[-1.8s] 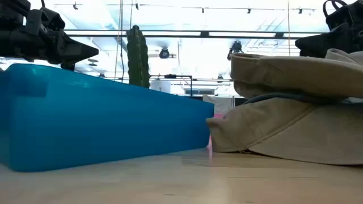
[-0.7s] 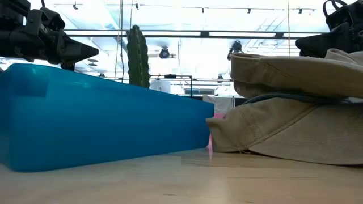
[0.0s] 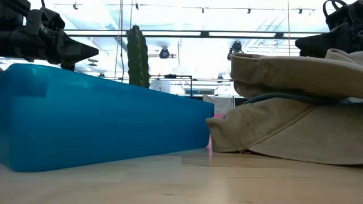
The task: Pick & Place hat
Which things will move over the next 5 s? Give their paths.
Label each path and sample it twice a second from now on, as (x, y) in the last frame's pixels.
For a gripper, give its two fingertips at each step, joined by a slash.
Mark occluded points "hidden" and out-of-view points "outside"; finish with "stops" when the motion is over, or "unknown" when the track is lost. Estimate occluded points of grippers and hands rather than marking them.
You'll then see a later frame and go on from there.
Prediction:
robot's left gripper: (98, 52)/(98, 52) (98, 52)/(98, 52) (98, 52)/(98, 52) (98, 52)/(98, 52) (98, 52)/(98, 52) (98, 47)/(98, 46) (98, 33)/(98, 33) (96, 23)/(96, 22) outside outside outside
robot's right gripper: (299, 43)/(296, 44) (299, 43)/(296, 44) (299, 43)/(296, 44) (299, 43)/(296, 44) (299, 43)/(296, 44) (299, 43)/(296, 44) (302, 5)/(300, 9) (295, 4)/(293, 7) outside outside outside/(249, 2)

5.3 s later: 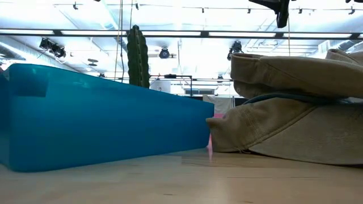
robot's left gripper: (100, 2)/outside (74, 38)/(88, 31) (66, 52)/(82, 48) (52, 82)/(69, 83) (59, 94)/(76, 92) (59, 102)/(76, 98) (42, 119)/(61, 114) (46, 113)/(51, 111) (46, 90)/(46, 90) (75, 34)/(76, 34) (85, 9)/(85, 9)
robot's right gripper: outside outside outside/(250, 5) outside/(243, 14) outside/(236, 14) outside/(233, 16) stops

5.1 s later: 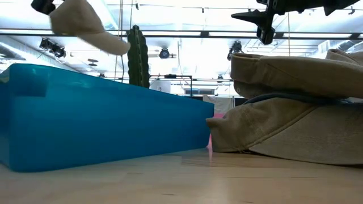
tan baseball cap: (87, 26) (111, 22) (133, 24) (135, 34) (124, 44) (116, 57) (130, 81) (142, 82) (142, 88) (142, 90) (139, 90)
robot's left gripper: (89, 5)/(89, 5) outside outside (147, 7)/(147, 7) (135, 17)/(135, 17) (131, 31)/(131, 31) (152, 58)/(152, 58) (158, 68)/(158, 68) (155, 85)/(155, 85) (156, 84)/(162, 79) (145, 73)/(170, 53)
robot's right gripper: outside/(233, 16) outside/(238, 13) outside/(249, 13) outside/(250, 15) outside/(250, 16) outside/(250, 18) stops

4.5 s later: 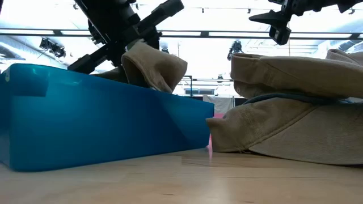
tan baseball cap: (142, 90) (139, 90) (136, 90) (133, 95) (128, 102) (126, 107) stops
tan baseball cap: (303, 75) (303, 75) (303, 75) (303, 75) (303, 75) (303, 75) (303, 75) (303, 75) (303, 75) (301, 52) (277, 40)
robot's left gripper: (156, 84)/(162, 79) (145, 73)/(170, 53) (139, 51)/(167, 29) (127, 27)/(154, 3) (130, 18)/outside (132, 18)/outside (136, 19)/outside (147, 21)/outside (153, 23)/outside (156, 24)/outside (175, 13)/outside
robot's right gripper: outside/(251, 19) outside/(251, 19) (255, 3)/(252, 22) (257, 9)/(255, 27) (267, 11)/(267, 29) outside/(305, 10) outside (362, 43)/outside outside outside (327, 32)/(327, 32)

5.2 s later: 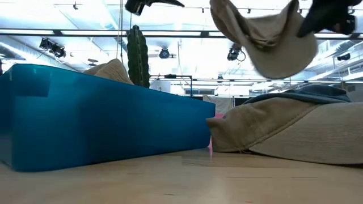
tan baseball cap: (268, 35) (241, 41) (218, 24) (212, 19) (209, 16) (208, 16) (208, 16) (188, 11) (164, 11) (148, 19) (139, 28)
robot's left gripper: (182, 5)/outside outside outside outside (191, 4)/outside outside outside outside outside outside outside
robot's right gripper: (298, 37)/(298, 37) (269, 44)/(269, 44) (247, 24)/(248, 23) (241, 15)/(241, 15) (235, 18)/(236, 18) (235, 19)/(235, 19) (232, 16)/(235, 13) outside (279, 1)/(280, 14) (281, 2)/(281, 12) outside/(281, 10)

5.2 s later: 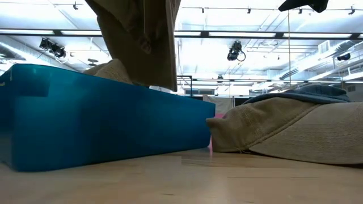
tan baseball cap: (137, 31) (133, 42) (128, 54) (123, 65) (119, 69) (117, 72) (115, 73) (114, 73) (114, 67) (115, 62) (113, 74)
robot's left gripper: outside outside (141, 22)/(141, 21) (130, 45)/(131, 44) (116, 54)/(117, 53) (110, 69)/(114, 64) (96, 80)/(103, 71) (80, 87)/(106, 58) (91, 43)/outside (82, 25)/outside (46, 32)/outside
robot's right gripper: outside/(281, 10) outside/(280, 10) (277, 2)/(278, 13) (276, 2)/(277, 13) (276, 2)/(277, 13) (276, 2)/(277, 13) (276, 2)/(277, 13) (277, 2)/(278, 13) (293, 18)/(296, 32) (316, 37)/(326, 49) (322, 42)/(333, 52)

